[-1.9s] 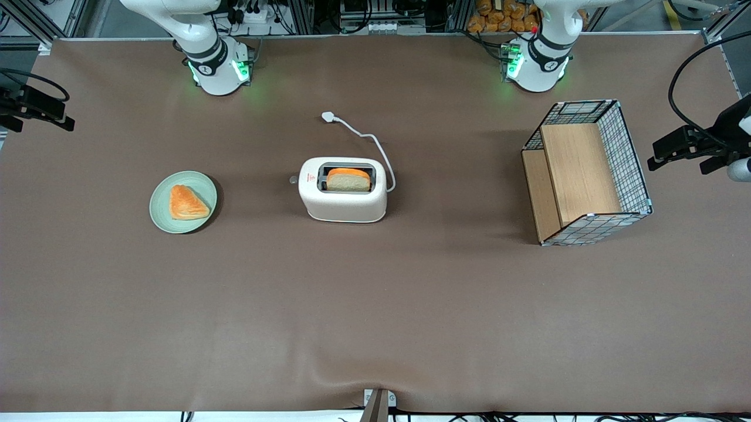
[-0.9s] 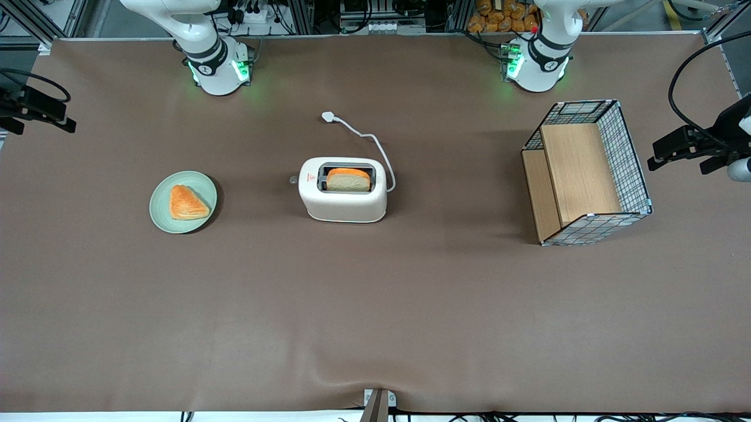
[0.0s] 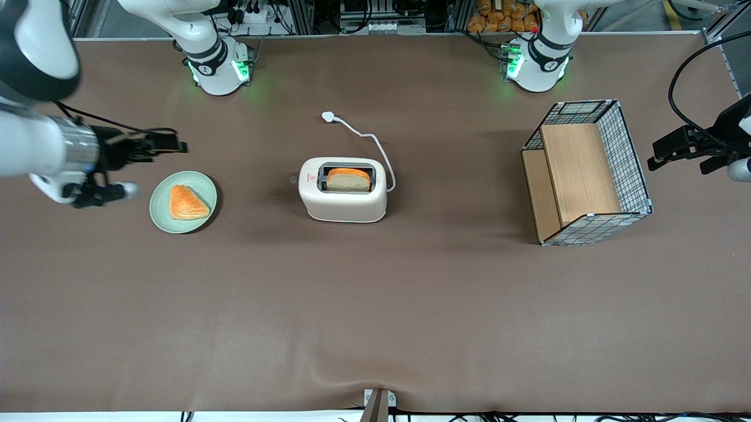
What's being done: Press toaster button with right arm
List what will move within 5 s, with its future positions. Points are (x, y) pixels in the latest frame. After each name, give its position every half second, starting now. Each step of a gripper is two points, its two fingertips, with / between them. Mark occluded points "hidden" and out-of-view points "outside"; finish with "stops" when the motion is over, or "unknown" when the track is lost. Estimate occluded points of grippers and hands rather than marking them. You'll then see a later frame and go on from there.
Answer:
gripper: (156, 157)/(188, 148) (217, 162)/(235, 158) (263, 160)/(264, 160) (276, 165)/(276, 165) (284, 172)/(284, 172) (291, 173)/(291, 172) (293, 179)/(293, 179) (293, 181)/(293, 181) (295, 185)/(295, 185) stops

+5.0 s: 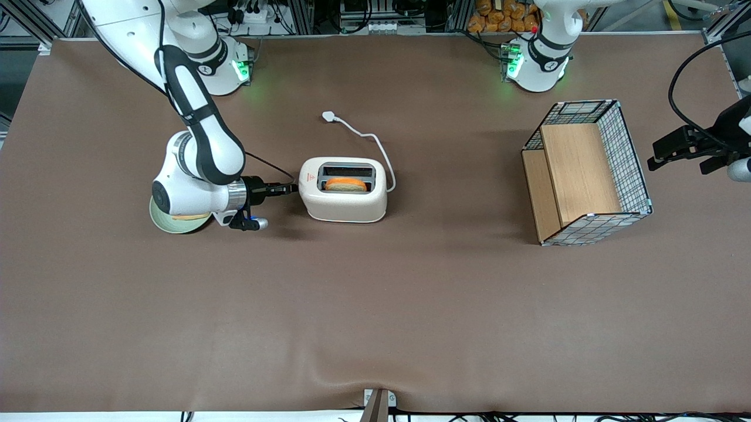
gripper: (296, 187)/(296, 187) (296, 188)/(296, 188) (296, 186)/(296, 186) (281, 191)/(283, 191) (246, 204)/(267, 202) (178, 217)/(209, 211) (94, 197)/(130, 193) (55, 161)/(96, 160) (23, 142)/(69, 144) (25, 135)/(70, 140) (23, 135)/(68, 140)

